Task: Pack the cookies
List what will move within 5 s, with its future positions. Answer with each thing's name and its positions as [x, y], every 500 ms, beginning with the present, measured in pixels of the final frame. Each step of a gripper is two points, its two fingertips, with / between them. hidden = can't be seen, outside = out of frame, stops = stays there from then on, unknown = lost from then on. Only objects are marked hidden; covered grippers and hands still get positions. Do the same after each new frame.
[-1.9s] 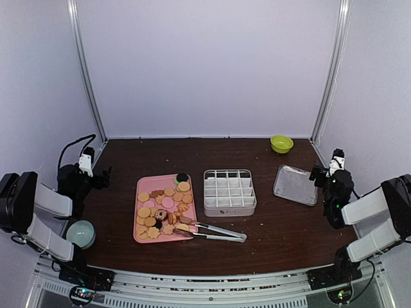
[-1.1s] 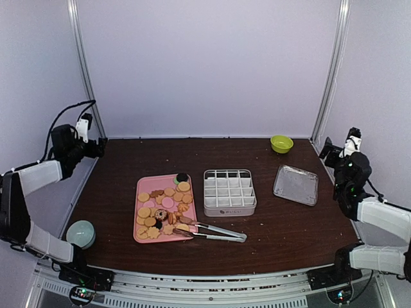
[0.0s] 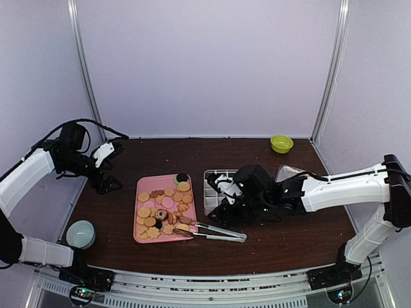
white-handled metal tongs: [211, 231] [211, 231] [210, 232] [210, 233] [207, 231] [191, 214] [175, 197] [168, 193] [169, 196] [164, 196] [161, 195]
robot's left gripper: [114, 168]/[122, 187] [114, 170]/[122, 190] [114, 169]/[122, 190] [118, 177]/[123, 198] [120, 180]/[124, 202] [125, 182]/[126, 206] [129, 181]/[124, 211] [132, 184]/[128, 204] [129, 174]/[126, 202] [132, 183]/[130, 200] [131, 197]/[130, 199]
robot's right gripper: [209, 216]/[222, 203] [211, 230]/[219, 221] [211, 232]/[216, 225] [209, 231]/[215, 223] [215, 236]/[219, 229] [214, 231]/[215, 230] [189, 198]/[189, 197] [178, 196]/[179, 195] [180, 197]/[181, 196] [173, 197]/[173, 196] [169, 195]/[169, 194]

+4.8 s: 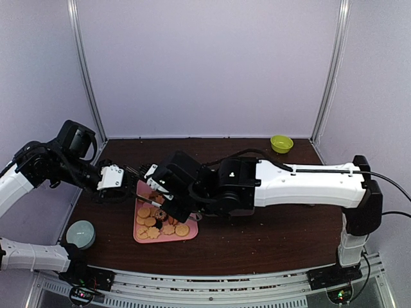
white-handled metal tongs: [161, 196] [161, 194] [161, 193] [168, 183] [178, 156] [184, 137] [183, 133] stops
robot's left gripper: [133, 188]/[132, 196] [130, 203]/[130, 204] [129, 200]/[129, 200] [138, 194]/[138, 194] [153, 171]/[153, 171] [155, 153]/[155, 153] [152, 151]/[152, 151] [151, 151]/[151, 151] [149, 154]/[149, 154] [148, 156]/[148, 157] [146, 156]/[146, 156]
robot's right gripper: [168, 196]/[169, 195] [169, 193]/[170, 192] [169, 188]/[172, 184] [175, 169]/[200, 151] [215, 157]/[230, 146] [198, 151]/[207, 141] [196, 129]/[198, 127] [191, 119]/[190, 119] [195, 122]/[191, 122] [188, 121]/[186, 123] [185, 128]/[184, 128]

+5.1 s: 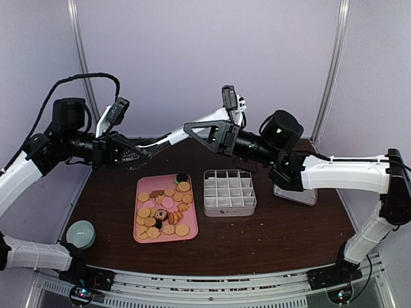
white-handled metal tongs: [181, 133] [182, 135] [187, 156] [179, 171] [169, 181] [166, 187] [164, 192] [177, 181] [203, 157] [215, 149] [214, 152]
chocolate-sprinkled ring cookie: [161, 215] [161, 215] [161, 215] [161, 215] [161, 215] [160, 214] [158, 214] [171, 201] [195, 178] [209, 169] [211, 171]
robot's left gripper: [146, 156]/[146, 156] [147, 154]/[143, 160] [124, 142]/[130, 159] [97, 175]/[111, 185] [94, 177]/[108, 185] [96, 173]/[109, 180] [98, 172]/[111, 178] stops
robot's right gripper: [185, 128]/[184, 129] [186, 129]/[187, 129] [185, 149]/[192, 147] [168, 177]/[177, 172] [162, 182]/[172, 176] [157, 190]/[167, 184] [156, 196]/[165, 189] [155, 190]/[163, 184] [180, 161]/[189, 156] [212, 145]/[221, 141] [208, 151]/[217, 147]

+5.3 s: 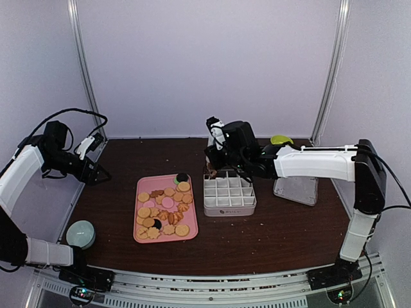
white-handled metal tongs: [213, 154] [213, 151] [214, 145] [210, 144] [187, 171] [172, 189] [172, 190] [171, 191] [171, 190] [171, 189] [173, 192]
robot's right gripper: [206, 151]/[217, 146] [205, 150]/[217, 144] [207, 146]/[216, 142] [198, 135]/[205, 132] [160, 177]/[167, 173] [161, 182]/[169, 176] [161, 181]/[169, 175] [161, 183]/[167, 178] [159, 180]/[166, 176] [160, 182]/[168, 176] [161, 187]/[169, 181]

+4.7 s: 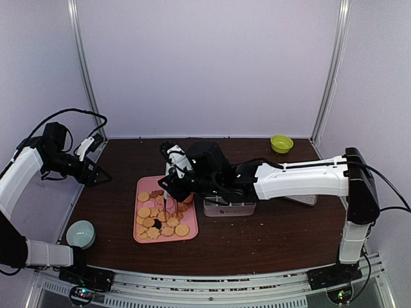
white-handled metal tongs: [171, 189] [174, 194] [175, 194] [176, 193] [187, 180] [227, 142] [227, 143] [227, 144] [224, 146] [208, 149] [191, 155]
golden-brown scalloped cookie: [173, 222] [174, 222] [171, 222] [168, 223] [180, 211] [217, 172] [219, 173] [221, 174] stops
robot's right gripper: [160, 182]/[168, 176] [164, 189]/[171, 183] [165, 187]/[171, 183] [166, 183]/[171, 179] [180, 167]/[185, 164] [222, 137]/[228, 135] [223, 136]/[229, 134] [220, 134]/[225, 131] [219, 137]/[225, 135] [218, 136]/[225, 133] [180, 147]/[187, 143]

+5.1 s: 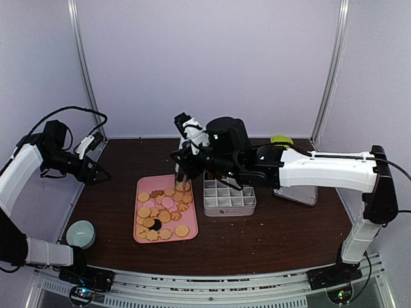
white-handled metal tongs: [183, 162] [172, 176] [161, 189] [161, 191] [161, 191] [161, 186] [158, 183] [162, 186] [165, 189] stops
robot's right gripper: [173, 155]/[180, 150] [149, 185]/[157, 179] [150, 184]/[158, 177] [150, 187]/[158, 180] [149, 186]/[155, 181] [155, 182]/[163, 176] [147, 176]/[156, 170] [152, 180]/[161, 175] [155, 182]/[162, 178] [158, 178]/[164, 175] [157, 183]/[162, 180]

